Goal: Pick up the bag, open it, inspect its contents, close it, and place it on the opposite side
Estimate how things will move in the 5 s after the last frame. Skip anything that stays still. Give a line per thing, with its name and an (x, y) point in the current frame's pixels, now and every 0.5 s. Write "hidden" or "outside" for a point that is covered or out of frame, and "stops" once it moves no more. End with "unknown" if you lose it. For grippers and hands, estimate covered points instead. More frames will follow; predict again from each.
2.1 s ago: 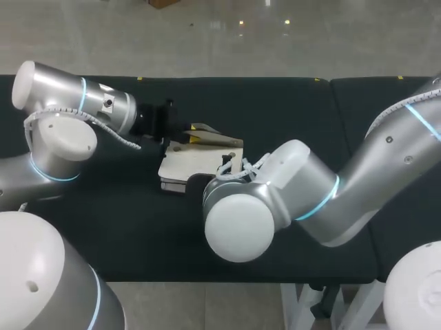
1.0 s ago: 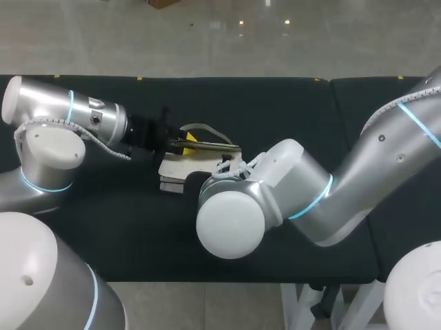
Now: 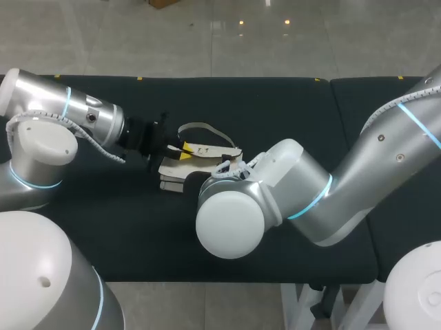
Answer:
robot's left gripper: (188, 152) (186, 158) (186, 155) (188, 161) (183, 162) (186, 157) (185, 160) (181, 149) (173, 142) (158, 142) (161, 135)
robot's right gripper: (221, 180) (221, 180) (221, 180) (221, 180) (220, 180) (220, 180) (220, 180) (220, 180) (221, 172) (235, 149) (238, 140)

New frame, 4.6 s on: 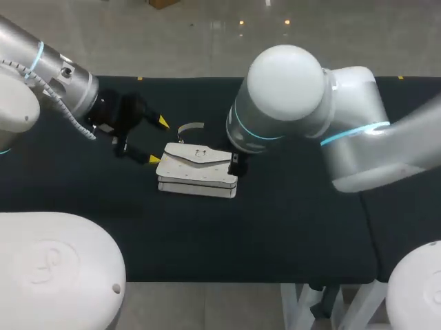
robot's left gripper: (159, 141) (159, 131) (151, 134) (151, 132) (151, 140) (153, 148) (154, 147) (153, 147) (164, 145) (168, 147) (169, 151)
robot's right gripper: (236, 147) (241, 134) (252, 125) (254, 124) (252, 134) (247, 145) (244, 150) (237, 154) (237, 156) (235, 155) (233, 160)

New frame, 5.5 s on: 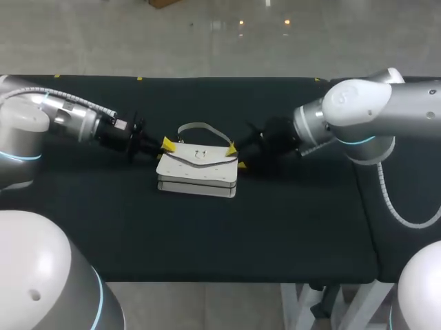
white handbag: (198, 167) (198, 168) (198, 168) (198, 167) (195, 165) (185, 162) (176, 158) (159, 148) (150, 143) (138, 134) (114, 120)
robot's left gripper: (168, 151) (168, 153) (165, 152) (161, 158) (162, 162) (161, 161) (148, 155) (120, 139) (114, 133) (109, 127) (77, 114)
robot's right gripper: (234, 160) (234, 163) (238, 160) (254, 155) (263, 150) (266, 148) (285, 139) (324, 124) (333, 121) stops

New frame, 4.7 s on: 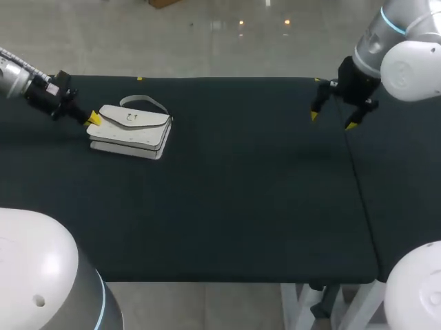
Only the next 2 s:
white handbag: (130, 129) (103, 114) (87, 100) (80, 96) (81, 97)
robot's left gripper: (96, 121) (68, 107) (53, 97) (46, 95) (37, 93)

